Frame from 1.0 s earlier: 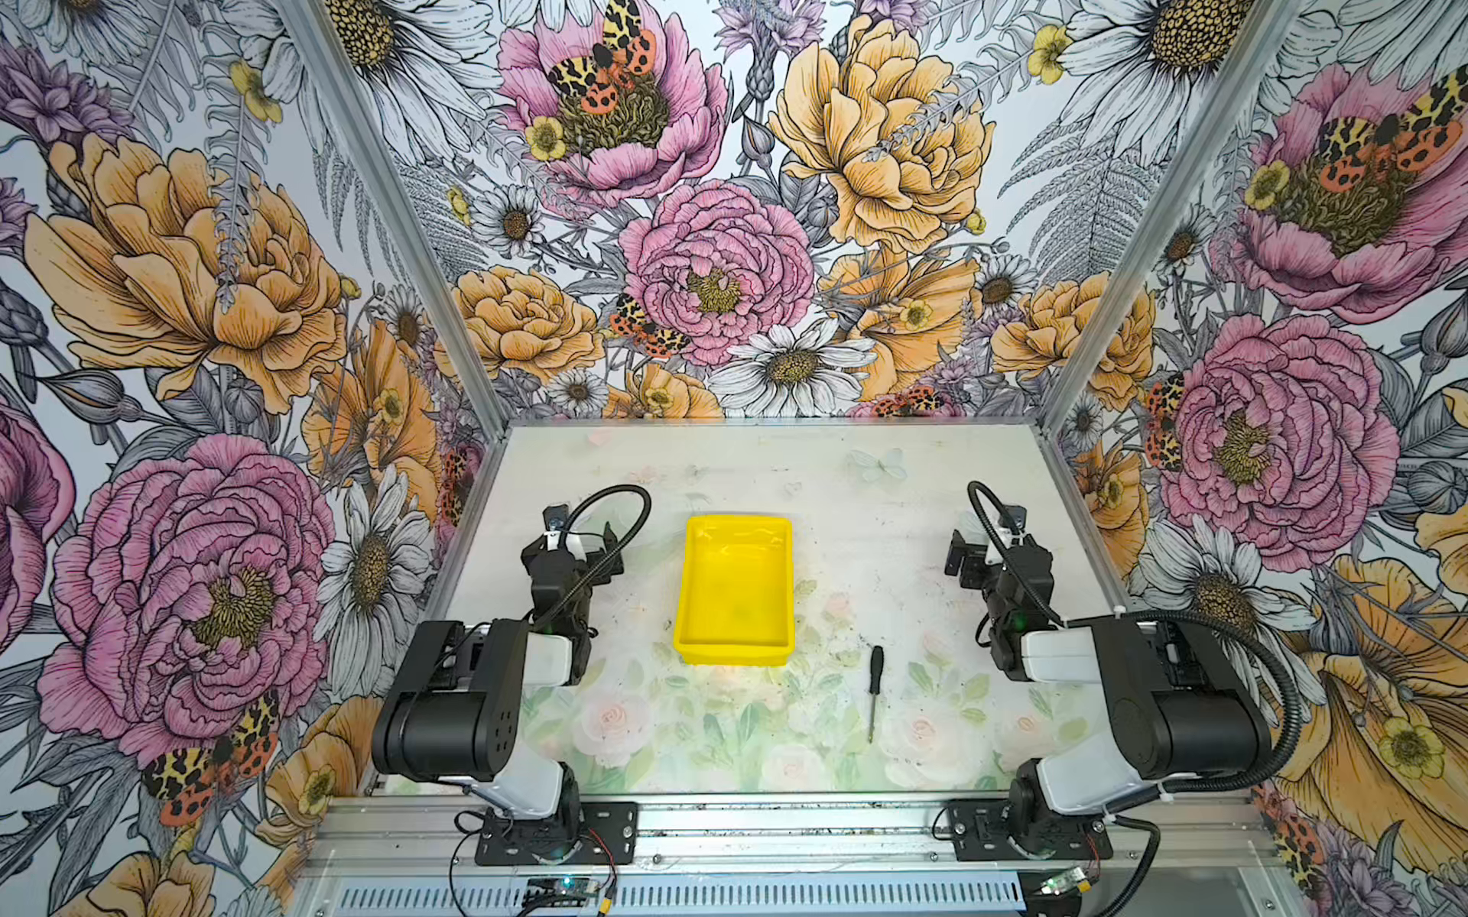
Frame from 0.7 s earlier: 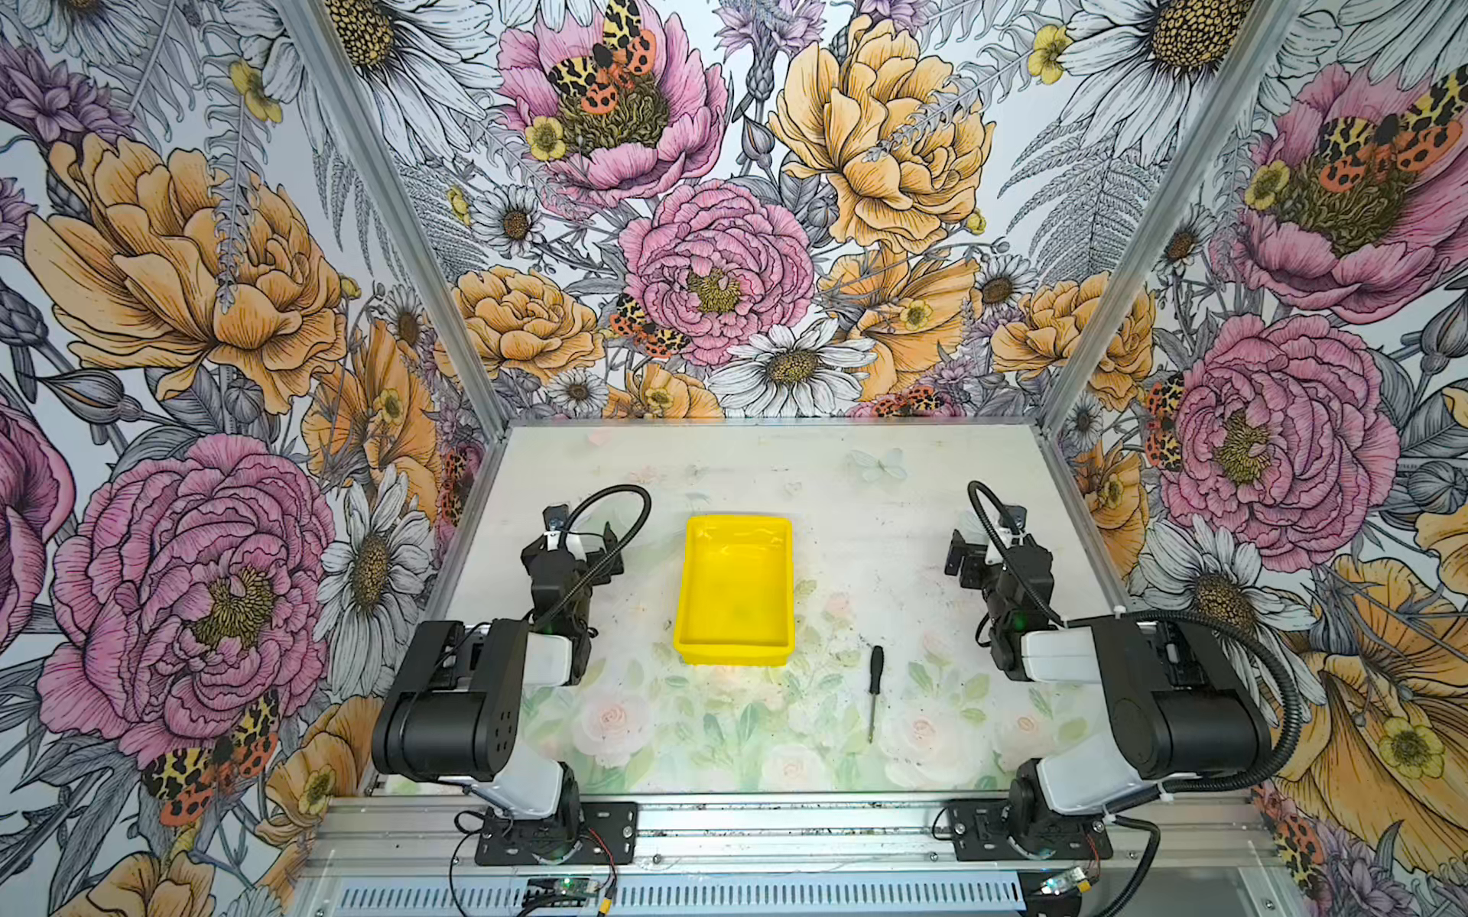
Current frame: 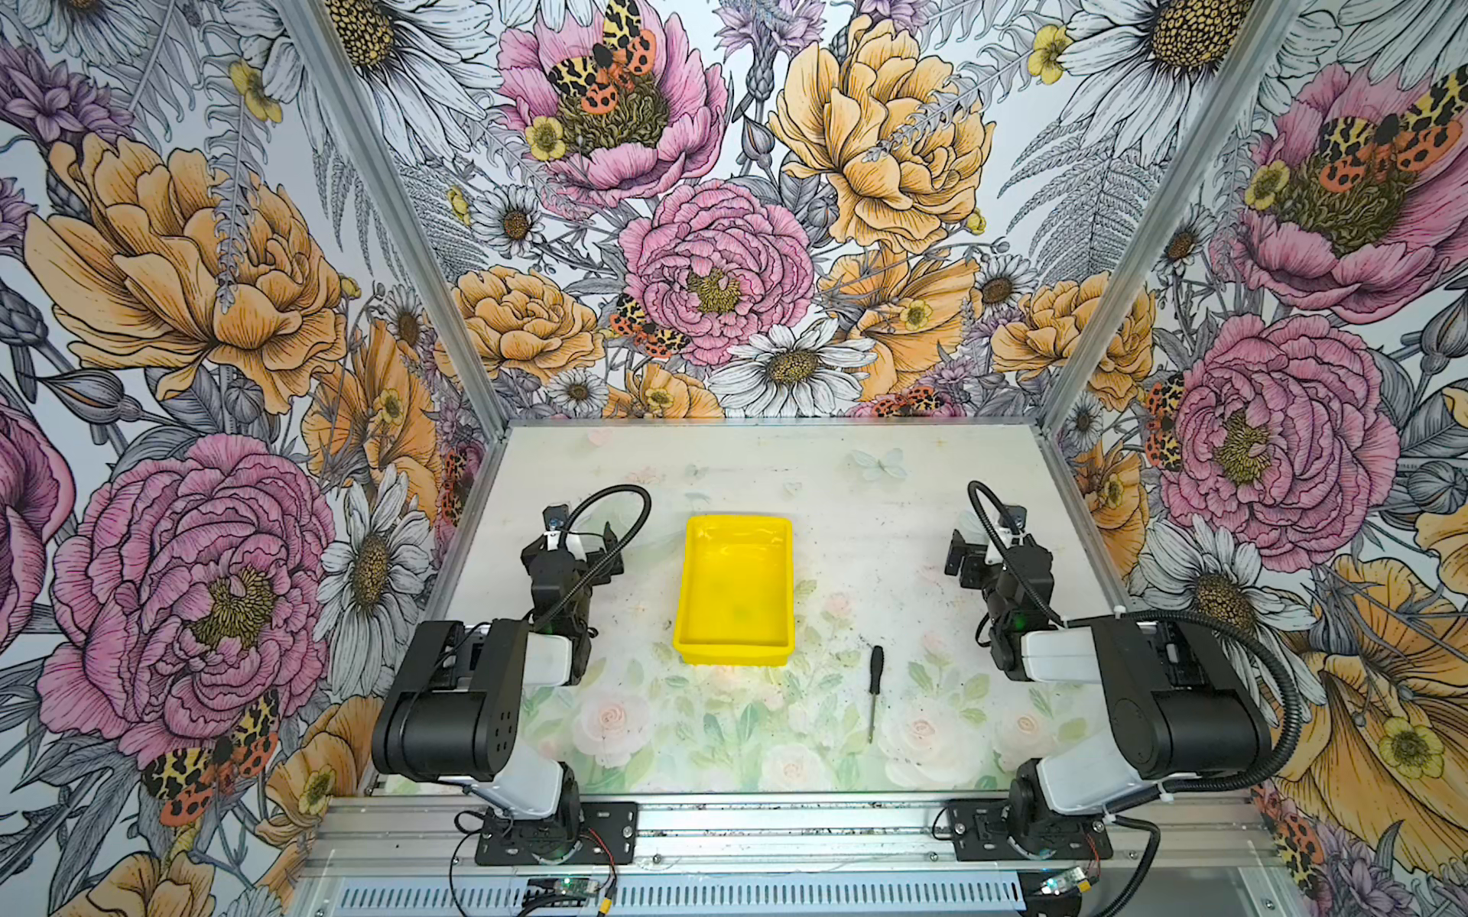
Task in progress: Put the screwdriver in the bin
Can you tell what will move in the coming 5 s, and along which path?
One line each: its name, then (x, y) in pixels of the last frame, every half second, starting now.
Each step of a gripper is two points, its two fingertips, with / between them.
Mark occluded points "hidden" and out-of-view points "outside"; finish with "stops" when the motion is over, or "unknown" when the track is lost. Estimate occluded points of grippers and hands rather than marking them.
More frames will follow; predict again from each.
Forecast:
black-handled screwdriver: (874, 685) (874, 685) (874, 685) (874, 685) (874, 685) (872, 668) (869, 631) (788, 535) (736, 557) (731, 582) (729, 586)
left gripper: (553, 530)/(610, 527) (553, 527)/(608, 525) (578, 498)/(628, 495) (649, 535)/(695, 537) (653, 546)/(699, 551) (658, 552)/(704, 556) (651, 550)/(697, 555) (628, 546)/(674, 548) (624, 548)/(670, 550) stops
right gripper: (954, 534)/(1005, 532) (954, 534)/(1005, 532) (961, 498)/(1005, 504) (899, 595)/(936, 600) (863, 651)/(899, 653) (863, 646)/(883, 646) (858, 610)/(878, 610) (779, 513)/(797, 513) (727, 536)/(745, 536) (720, 560)/(741, 560) (716, 561)/(743, 561)

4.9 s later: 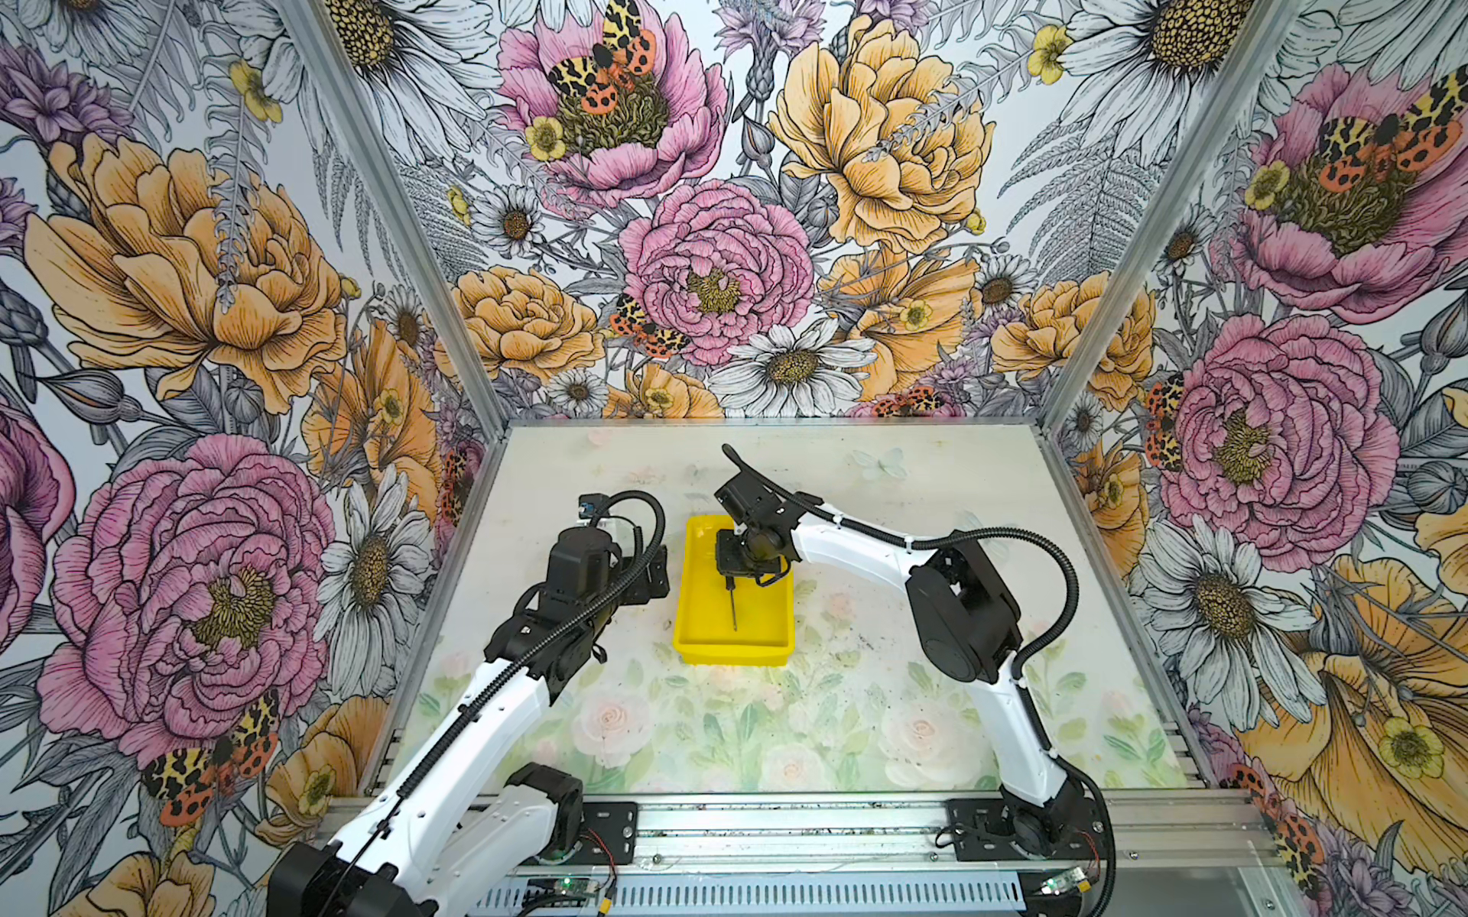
left gripper: (619, 548)/(665, 550) (606, 546)/(651, 546) (566, 549)/(615, 546) (548, 557)/(599, 552) (533, 558)/(586, 551) (539, 542)/(594, 539) (545, 534)/(601, 530) stops
right gripper: (718, 562)/(741, 562) (711, 559)/(748, 559) (800, 537)/(840, 536) (939, 544)/(983, 547) (955, 558)/(1004, 557) (959, 537)/(1009, 537) stops

